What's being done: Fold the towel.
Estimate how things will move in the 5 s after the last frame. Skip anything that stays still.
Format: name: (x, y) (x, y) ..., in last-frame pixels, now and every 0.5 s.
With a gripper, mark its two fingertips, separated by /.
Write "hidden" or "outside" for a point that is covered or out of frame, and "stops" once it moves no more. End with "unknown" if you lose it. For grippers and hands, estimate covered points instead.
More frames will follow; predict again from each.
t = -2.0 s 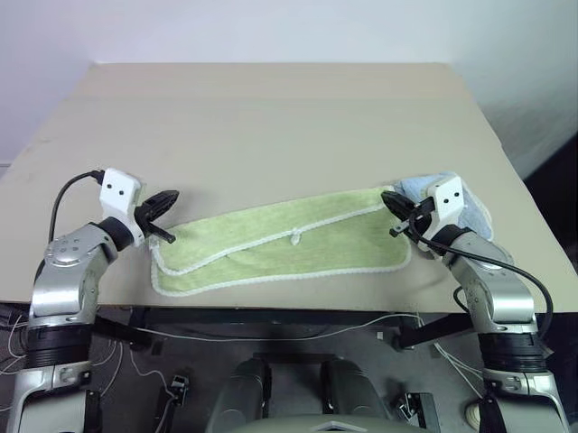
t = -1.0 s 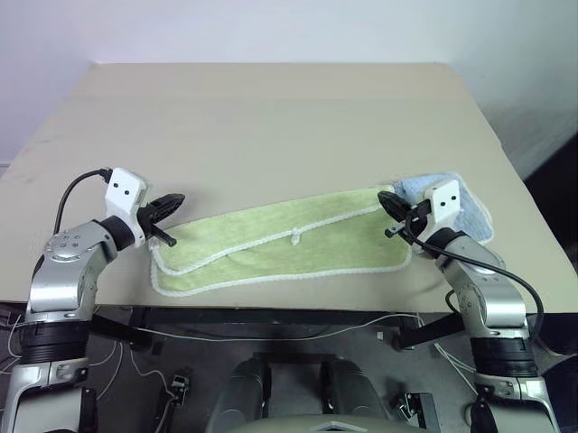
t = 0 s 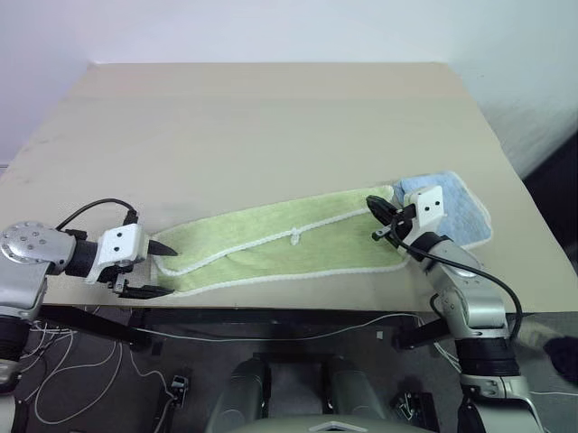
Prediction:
green towel: (287, 242) (287, 242) (287, 242) (287, 242) (287, 242) (287, 242) (287, 242) (273, 190) (262, 122) (267, 214) (267, 219)
left gripper: (178, 254)/(175, 290) (178, 258)/(178, 277) (179, 261)/(180, 266) (179, 245)/(181, 251) (182, 238)/(183, 244) (183, 241)/(184, 246) (181, 239)/(182, 245) (145, 140)/(147, 144) (119, 107)/(121, 111) (126, 231)/(129, 237) (131, 222)/(134, 227)
right gripper: (366, 198)/(368, 196) (367, 199)/(370, 197) (368, 200)/(371, 198) (387, 188)/(388, 185) (387, 214)/(394, 194) (381, 207)/(384, 186) (381, 198)/(378, 194) (401, 127)/(400, 120) (426, 105)/(426, 97) (403, 237)/(404, 230) (399, 225)/(400, 217)

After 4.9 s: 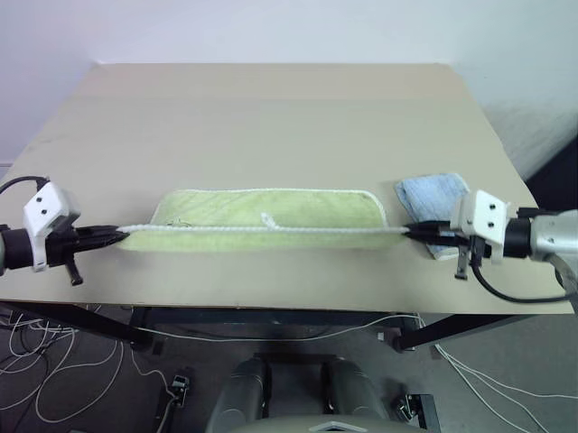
left gripper: (126, 229)/(129, 235) (149, 192)/(152, 196) (156, 190)/(160, 194) (128, 180)/(158, 201) (117, 163)/(152, 188) (152, 170)/(181, 197) (166, 173)/(192, 201) (170, 175)/(195, 205) (173, 176)/(198, 207) stops
right gripper: (403, 234)/(404, 226) (383, 189)/(385, 183) (378, 194)/(380, 189) (383, 186)/(399, 153) (379, 204)/(404, 183) (371, 218)/(379, 220) (370, 217)/(375, 230) (367, 217)/(375, 240) (364, 213)/(371, 242) (367, 205)/(371, 235) (389, 211)/(390, 216)

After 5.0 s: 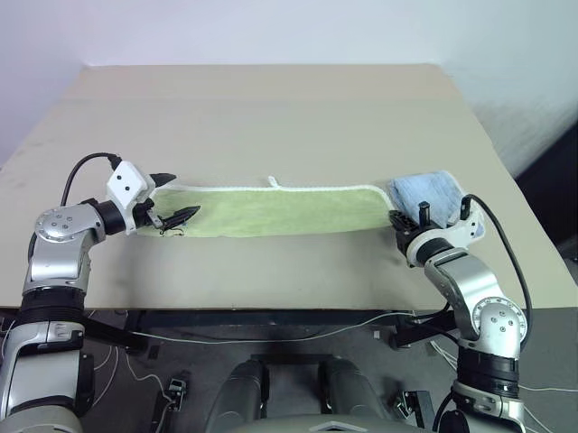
green towel: (263, 210) (261, 210) (260, 210) (257, 211) (256, 213) (254, 214) (254, 214) (260, 214) (266, 214) (266, 213) (232, 204)
left gripper: (177, 176)/(201, 207) (184, 178)/(208, 208) (191, 179)/(214, 209) (195, 181)/(219, 210) (189, 183)/(215, 211) (163, 193)/(191, 200) (158, 219)/(163, 227) (173, 219)/(170, 229) (182, 200)/(175, 226) (185, 211)/(184, 216) (144, 186)/(144, 190)
right gripper: (389, 211)/(390, 216) (353, 207)/(354, 212) (316, 203)/(319, 207) (282, 206)/(287, 206) (272, 210)/(289, 201) (292, 211)/(299, 206) (296, 207)/(298, 205) (299, 182)/(301, 179) (307, 175)/(310, 172) (310, 174)/(312, 171) (314, 178)/(316, 175)

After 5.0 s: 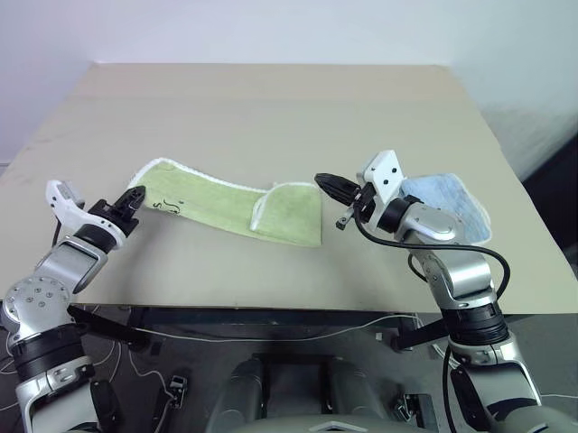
green towel: (232, 204) (276, 207) (284, 211) (284, 211) (284, 211) (284, 211) (284, 211) (279, 212) (275, 211) (282, 203) (310, 177)
left gripper: (144, 186)/(144, 190) (279, 185)/(278, 189) (323, 216)/(324, 219) (301, 198)/(321, 216) (277, 190)/(278, 193) (264, 193)/(265, 196) (232, 195)/(232, 197) (217, 199)/(218, 201) (218, 205)/(219, 207) (220, 207)/(221, 210) (211, 196)/(212, 199)
right gripper: (314, 178)/(316, 175) (339, 167)/(340, 164) (353, 167)/(355, 164) (353, 166)/(355, 163) (305, 191)/(308, 189) (312, 205)/(314, 202) (320, 208)/(322, 210) (308, 209)/(311, 215) (291, 213)/(295, 218) (295, 205)/(299, 210) (320, 175)/(323, 180)

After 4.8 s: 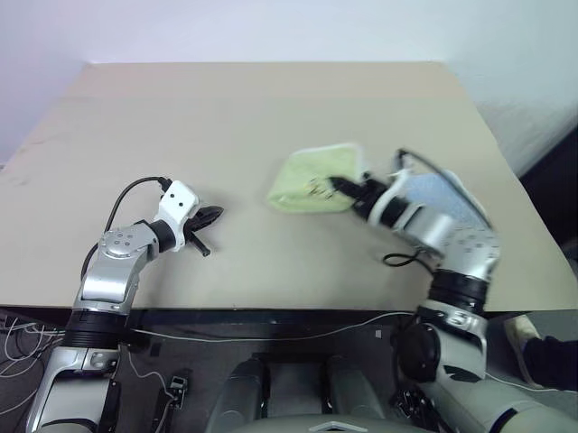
green towel: (318, 179) (299, 174) (281, 178) (269, 214) (273, 213) (281, 213) (252, 191) (141, 129) (122, 151) (103, 173) (94, 181)
left gripper: (222, 207)/(223, 210) (194, 178)/(195, 181) (177, 163)/(180, 166) (211, 198)/(217, 201) (244, 207)/(240, 214) (255, 216)/(251, 223) (230, 194)/(228, 198) (129, 122)/(131, 129) (133, 151)/(134, 163) (137, 180)/(138, 198) (178, 186)/(179, 193)
right gripper: (329, 178)/(331, 182) (308, 172)/(311, 177) (287, 179)/(291, 184) (280, 221)/(288, 222) (316, 206)/(340, 196) (325, 202)/(350, 191) (320, 205)/(345, 194) (320, 207)/(345, 195) (319, 207)/(344, 194) (319, 207)/(343, 194) (322, 199)/(347, 188)

